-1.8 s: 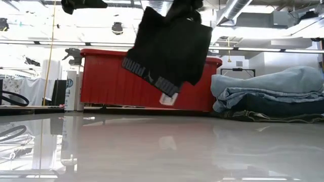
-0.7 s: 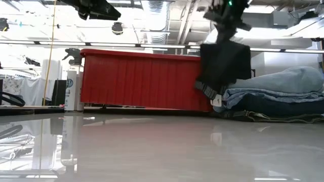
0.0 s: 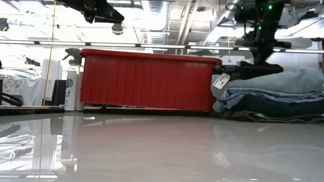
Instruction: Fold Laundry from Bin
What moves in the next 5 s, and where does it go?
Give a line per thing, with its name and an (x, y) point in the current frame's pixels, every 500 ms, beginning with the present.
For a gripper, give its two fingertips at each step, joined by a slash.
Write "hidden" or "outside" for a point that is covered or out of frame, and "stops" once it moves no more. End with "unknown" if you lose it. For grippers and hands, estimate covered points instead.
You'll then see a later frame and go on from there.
black Puma boxer briefs: (251, 73) (260, 72) (261, 73) stops
robot's left gripper: (122, 21)/(124, 19) (129, 21)/(133, 17) (142, 36)/(146, 31) (142, 34)/(146, 29) (142, 34)/(146, 29) (157, 52)/(160, 46) (192, 49)/(192, 37) (175, 22)/(174, 11) (164, 23)/(161, 13) (152, 28)/(149, 19) (169, 44)/(171, 31)
robot's right gripper: (257, 67)/(257, 67) (272, 69)/(273, 69) (264, 58)/(275, 57) (270, 69)/(270, 69) (269, 73)/(271, 73) (258, 47)/(259, 48) (278, 51)/(273, 56) (273, 114)/(270, 101) (276, 128)/(278, 117) (243, 123)/(243, 123) (274, 35)/(280, 36)

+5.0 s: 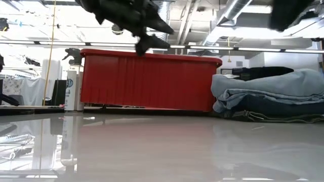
black Puma boxer briefs: (263, 74) (263, 74) (263, 74) (263, 74) (263, 74) (263, 74) (251, 66) hidden hidden hidden hidden
folded light blue jeans: (272, 83) (272, 83) (272, 83) (272, 83) (273, 83) (273, 83) (263, 78) (239, 46) (222, 44) (217, 48) (217, 48)
folded blue plaid garment: (267, 98) (267, 98) (267, 98) (268, 98) (268, 99) (269, 99) (260, 95) (238, 73) (219, 76) (213, 80) (213, 80)
folded navy garment: (278, 107) (278, 107) (278, 107) (279, 108) (279, 108) (279, 108) (266, 107) (234, 91) (215, 94) (209, 97) (209, 97)
folded dark jeans with white tag: (273, 117) (273, 117) (273, 117) (273, 117) (274, 117) (275, 117) (260, 120) (229, 112) (207, 119) (200, 123) (200, 123)
robot's left gripper: (169, 44)/(171, 31) (221, 80)/(231, 70) (234, 115)/(249, 104) (233, 112)/(247, 101) (243, 120)/(257, 109) (250, 117)/(251, 116) (216, 122)/(217, 122) (146, 84)/(146, 84) (121, 66)/(119, 64) (100, 43)/(89, 24) (145, 20)/(140, 13)
robot's right gripper: (274, 35)/(280, 36) outside outside outside outside outside outside outside outside outside (249, 21)/(249, 21)

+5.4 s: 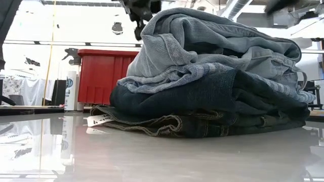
black Puma boxer briefs: hidden hidden hidden (161, 31) (161, 33) (162, 34) (162, 34) (162, 33) (162, 30) (162, 27) (167, 26)
folded light blue jeans: (217, 48) (217, 48) (207, 44) (197, 40) (193, 44) (192, 49) (192, 49) (192, 48) (192, 46) (192, 45) (197, 46)
folded blue plaid garment: (213, 80) (213, 80) (197, 77) (182, 75) (176, 77) (176, 80) (176, 80) (176, 79) (177, 78) (178, 76) (184, 76)
folded navy garment: (209, 97) (209, 97) (204, 98) (200, 99) (198, 100) (198, 101) (198, 101) (199, 101) (201, 101) (202, 100) (206, 100)
folded dark jeans with white tag: (200, 123) (200, 123) (187, 123) (174, 124) (169, 124) (169, 124) (169, 124) (171, 124) (177, 125) (182, 126) (188, 127)
robot's left gripper: (154, 35)/(153, 20) (139, 68)/(140, 54) (136, 93)/(143, 83) (122, 95)/(127, 80) (98, 77)/(105, 61) (100, 35)/(109, 16) (101, 65)/(114, 45) (103, 88)/(116, 69) (118, 107)/(132, 87) (95, 108)/(114, 87) (80, 109)/(103, 88)
robot's right gripper: (269, 15)/(269, 15) outside outside (266, 120)/(266, 120) (272, 71)/(274, 70) (288, 23)/(312, 35) (252, 71)/(280, 99) (223, 98)/(249, 128) (216, 103)/(242, 133) (215, 104)/(241, 133) (212, 103)/(237, 131)

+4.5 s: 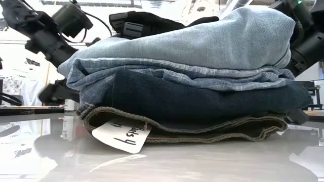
black Puma boxer briefs: (162, 27) (167, 26) (173, 25) (179, 24) (177, 15) hidden hidden hidden hidden hidden (156, 48)
folded light blue jeans: (192, 45) (197, 46) (201, 47) (205, 49) (197, 42) (184, 15) hidden hidden hidden hidden hidden
folded blue plaid garment: (178, 76) (184, 76) (190, 77) (194, 77) (187, 68) (181, 39) (177, 18) (173, 11) (169, 4) hidden hidden
folded navy garment: (202, 100) (206, 100) (210, 100) (211, 100) (200, 94) (191, 61) (184, 36) (176, 26) (169, 15) hidden hidden
folded dark jeans with white tag: (182, 126) (188, 127) (195, 127) (199, 128) (191, 122) (184, 88) (180, 59) (173, 43) (167, 28) hidden hidden
robot's left gripper: (95, 108)/(114, 87) (80, 109)/(103, 88) (104, 125)/(127, 101) (130, 119)/(133, 116) (136, 99)/(136, 98) (144, 64)/(144, 64) (142, 29)/(142, 29) (146, 7)/(146, 7) (149, 11)/(149, 11) (153, 30)/(153, 30) (150, 63)/(150, 63)
robot's right gripper: (215, 104)/(241, 133) (212, 103)/(237, 131) (207, 100)/(230, 128) (214, 113)/(220, 120) (200, 90)/(204, 96) (193, 61)/(197, 68) (183, 21)/(187, 27) outside/(182, 4) outside/(175, 4) (163, 21)/(164, 25) (159, 58)/(160, 61)

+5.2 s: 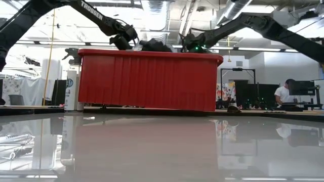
robot's left gripper: (146, 70)/(147, 70) (138, 83)/(138, 82) (135, 86)/(136, 85) (125, 89)/(134, 85) (129, 72)/(136, 68) (142, 13)/(145, 4) outside outside (161, 51)/(164, 45) (143, 84)/(149, 82) (146, 70)/(152, 67)
robot's right gripper: (161, 66)/(162, 69) (170, 78)/(172, 80) (172, 79)/(177, 83) (175, 77)/(180, 81) (177, 58)/(180, 62) (196, 2)/(197, 7) outside outside (156, 44)/(157, 48) (160, 75)/(161, 76) (172, 77)/(172, 78)

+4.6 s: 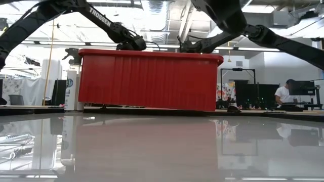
robot's left gripper: (141, 86)/(147, 85) (147, 62)/(153, 60) (144, 6)/outside outside outside outside outside (82, 35)/(77, 22) (90, 57)/(88, 46) (87, 55)/(81, 43) (87, 55)/(81, 43)
robot's right gripper: (163, 77)/(164, 78) (173, 71)/(174, 71) (189, 7)/(189, 8) outside outside outside (255, 24)/(255, 24) (260, 28)/(259, 29) (257, 50)/(257, 51) (257, 53)/(256, 54) (257, 54)/(257, 54)

